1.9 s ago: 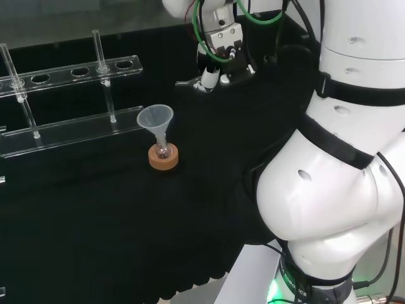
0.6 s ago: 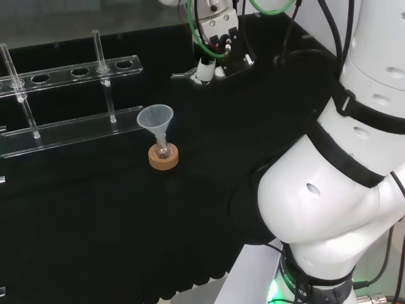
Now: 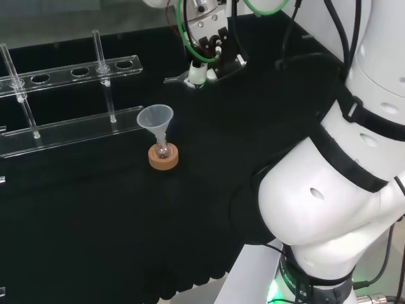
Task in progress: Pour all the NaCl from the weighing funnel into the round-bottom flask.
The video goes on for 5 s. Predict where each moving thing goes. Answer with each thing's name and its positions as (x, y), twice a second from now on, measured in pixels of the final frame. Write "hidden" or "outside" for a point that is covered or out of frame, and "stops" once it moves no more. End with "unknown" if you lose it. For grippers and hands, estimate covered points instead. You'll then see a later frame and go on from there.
clear glass weighing funnel: (185, 79) (183, 85) (180, 92) (180, 96) (177, 97) (177, 98) (180, 99) (181, 99) (182, 99) (179, 99) (178, 98)
robot's hand: (198, 78) (194, 84) (194, 91) (193, 93) (189, 94) (186, 96) (193, 96) (192, 94) (191, 95) (187, 94) (185, 93)

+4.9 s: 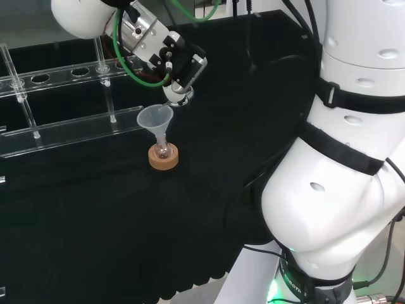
robot's hand: (186, 93) (188, 92) (188, 90) (189, 90) (188, 88) (188, 88) (187, 87) (185, 86) stops

